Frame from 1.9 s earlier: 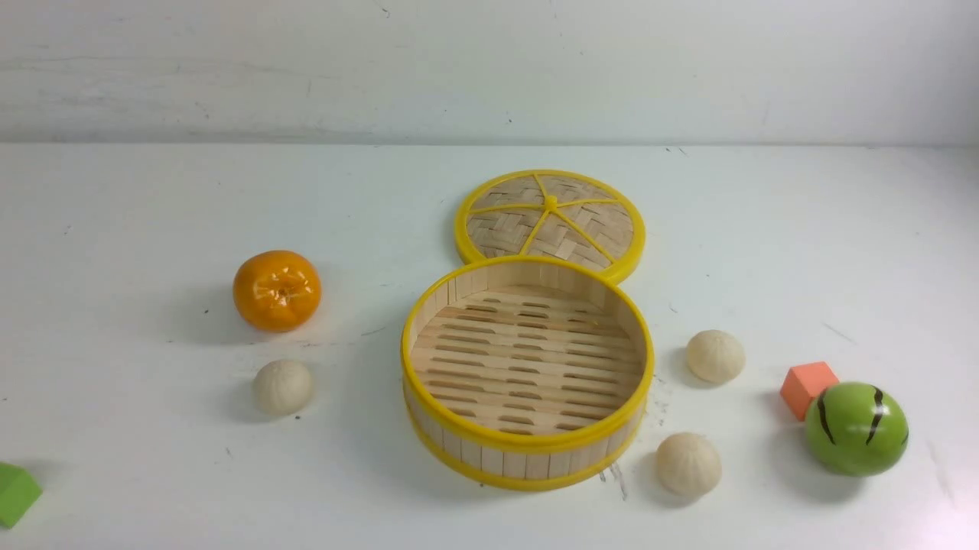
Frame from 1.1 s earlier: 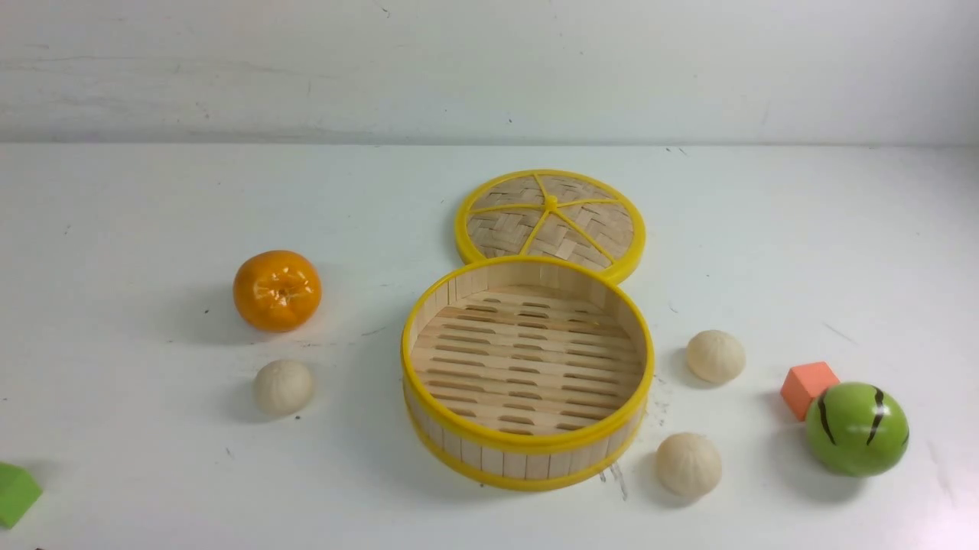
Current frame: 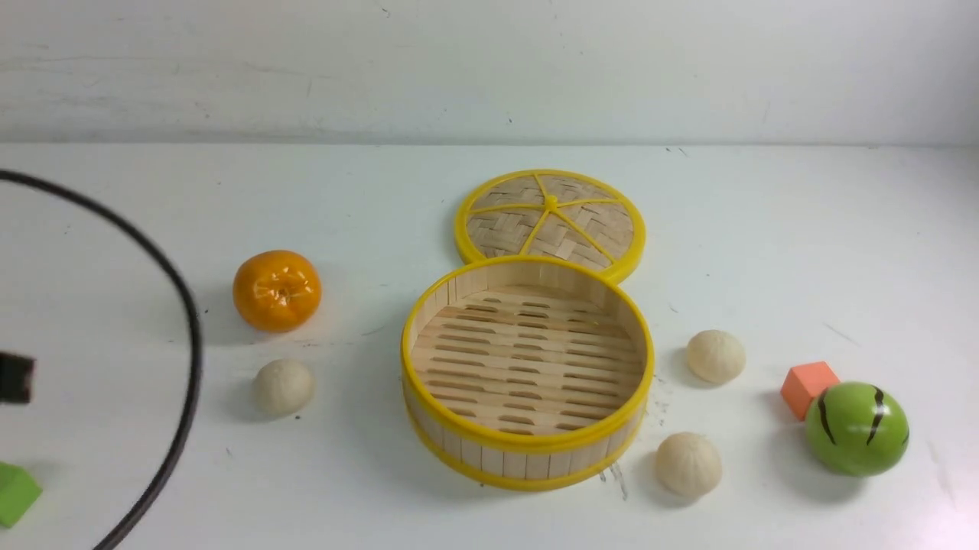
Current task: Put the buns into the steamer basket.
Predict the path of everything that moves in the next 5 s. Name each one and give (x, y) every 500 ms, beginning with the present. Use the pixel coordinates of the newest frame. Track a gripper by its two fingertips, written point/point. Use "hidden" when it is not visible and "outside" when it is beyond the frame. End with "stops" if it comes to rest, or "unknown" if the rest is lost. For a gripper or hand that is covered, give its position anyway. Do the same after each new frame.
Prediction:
white bun: (283, 387) (289, 373) (295, 360) (370, 327) (478, 310) (480, 341) stops
robot's left gripper: outside (181, 349)/(255, 354) (263, 379)/(306, 381) (391, 247)/(392, 247) (472, 318)/(493, 324) (434, 229)/(508, 247) (252, 113)/(262, 115) (171, 399)/(171, 399) (140, 426)/(140, 426) (130, 454)/(130, 454) (130, 452)/(130, 452)
robot's right gripper: outside outside outside outside outside outside outside outside outside (799, 264)/(811, 257) (697, 334)/(743, 316)

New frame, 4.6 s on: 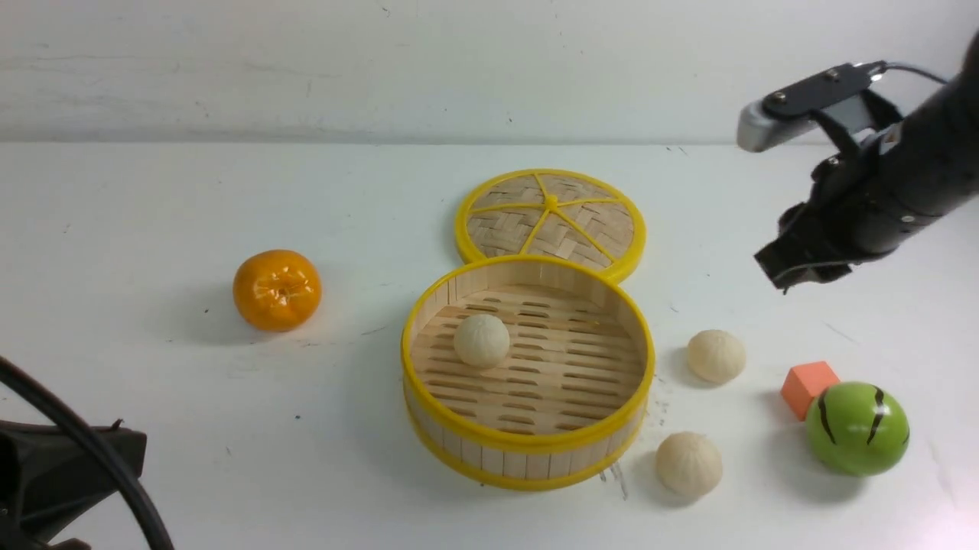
white bun: (714, 356) (714, 357) (652, 276) (563, 364) (545, 390) stops
white bun: (688, 463) (688, 463) (688, 463) (688, 463) (688, 463) (688, 463) (686, 468) (642, 302) (571, 334) stops
robot's left gripper: (130, 454)/(130, 454) (131, 447)/(132, 447) (134, 432)/(135, 432) (134, 428)/(136, 430) (130, 436)/(136, 438) (129, 437)/(136, 440) (128, 438)/(137, 442) (124, 448)/(135, 453) stops
robot's right gripper: (769, 273)/(792, 262) (693, 344)/(736, 327) (688, 259)/(692, 257) (532, 369)/(553, 354) (571, 355)/(622, 311) (701, 463)/(743, 420) (676, 472)/(716, 446) (664, 301)/(667, 299) (558, 345)/(581, 335) (597, 212)/(641, 191) (873, 214)/(874, 214)

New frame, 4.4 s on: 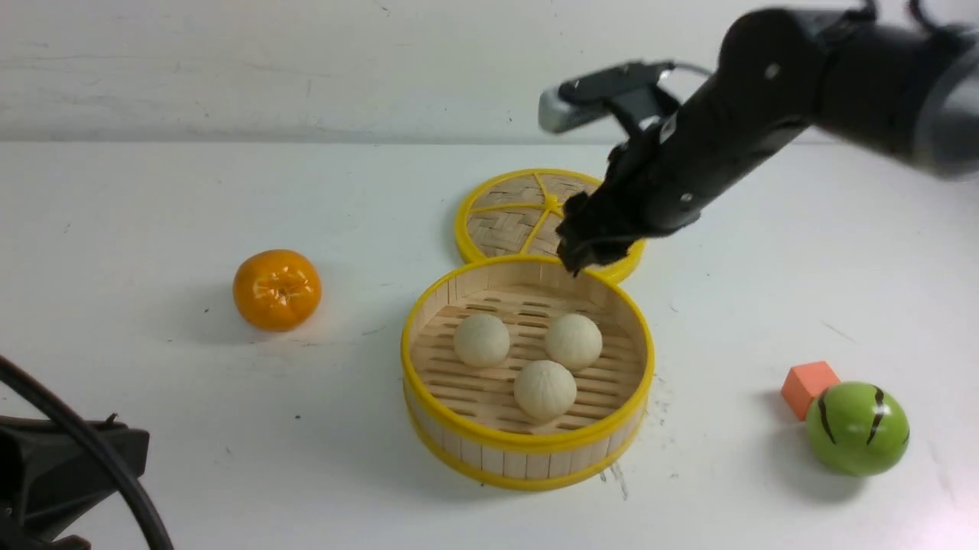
robot's left gripper: (123, 448)/(137, 453) (121, 447)/(138, 454) (121, 447)/(138, 454) (120, 446)/(139, 454) (119, 445)/(140, 454) (120, 446)/(143, 456) (119, 446)/(144, 456) (82, 434)/(89, 436) outside outside outside
robot's right gripper: (565, 258)/(614, 236) (837, 184)/(837, 184) outside outside outside outside stops

